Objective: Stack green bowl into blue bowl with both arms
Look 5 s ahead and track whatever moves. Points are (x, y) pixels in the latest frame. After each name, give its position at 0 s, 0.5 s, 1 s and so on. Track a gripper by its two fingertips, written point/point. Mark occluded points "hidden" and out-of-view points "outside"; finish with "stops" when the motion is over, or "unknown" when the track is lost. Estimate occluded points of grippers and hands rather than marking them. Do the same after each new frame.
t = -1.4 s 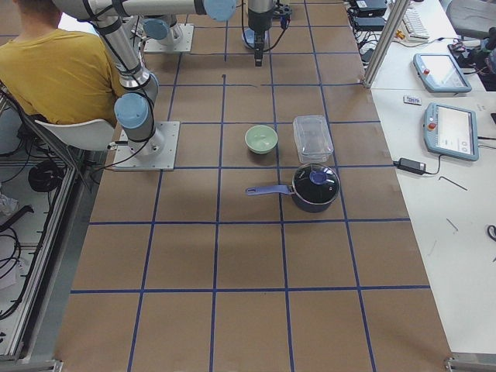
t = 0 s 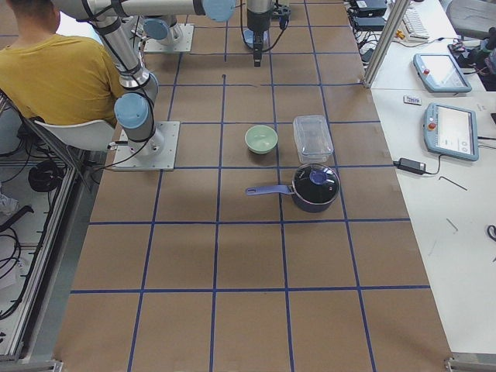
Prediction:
green bowl: (261, 139) (261, 139) (261, 139) (261, 139) (261, 139) (261, 139) (261, 139) (262, 140) (266, 142) (271, 140) (273, 129)
blue bowl: (254, 40) (254, 40) (254, 40) (254, 40) (254, 40) (254, 40) (254, 40) (255, 40) (265, 43) (272, 53) (268, 66)
robot's left gripper: outside outside outside outside (264, 4)/(265, 13) (259, 18)/(259, 26) (257, 27)/(256, 34) (257, 33)/(257, 35) (267, 32)/(267, 33) (275, 45)/(275, 45) (269, 61)/(269, 61)
robot's right gripper: (259, 51)/(258, 66) (259, 51)/(258, 66) (259, 52)/(258, 66) (259, 52)/(259, 67) (270, 66)/(269, 81) (281, 95)/(282, 109) (270, 113)/(273, 127) (265, 121)/(266, 136) (264, 131)/(265, 140) (271, 130)/(271, 131) (274, 114)/(274, 114)

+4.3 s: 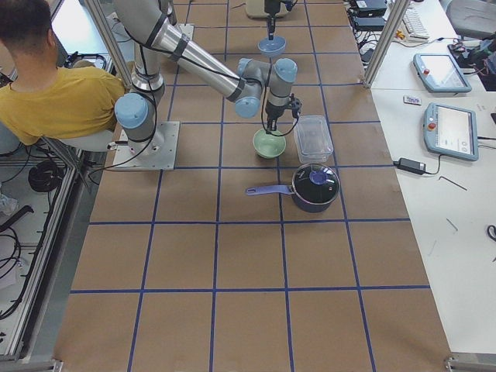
green bowl: (269, 143) (273, 133) (275, 122) (275, 110) (275, 97) (273, 84) (270, 79) (266, 74) stops
blue bowl: (271, 46) (269, 62) (265, 75) (263, 79) stops
robot's left gripper: (274, 38)/(274, 39) (271, 57)/(271, 57) (266, 67)/(267, 67) (273, 62)/(274, 66) (282, 25)/(283, 33) outside outside stops
robot's right gripper: (268, 133)/(268, 134) (274, 119)/(274, 120) (275, 109)/(275, 110) (275, 107)/(275, 108) (277, 92)/(277, 92) (276, 75)/(275, 76) (273, 66)/(273, 67) (269, 66)/(269, 67) (266, 66)/(266, 67) (270, 62)/(268, 68) (286, 53)/(283, 65)

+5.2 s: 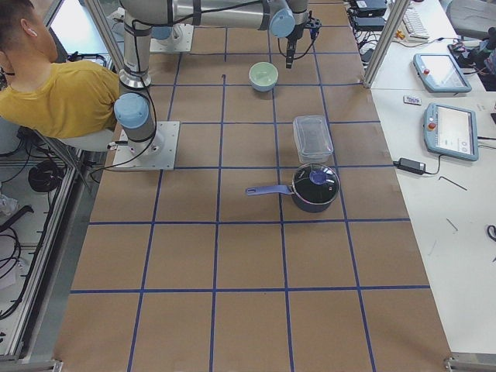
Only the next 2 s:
robot's right gripper: (291, 55)/(288, 68) (277, 61)/(277, 76) (263, 62)/(263, 77) (261, 60)/(260, 75) (261, 59)/(260, 74)

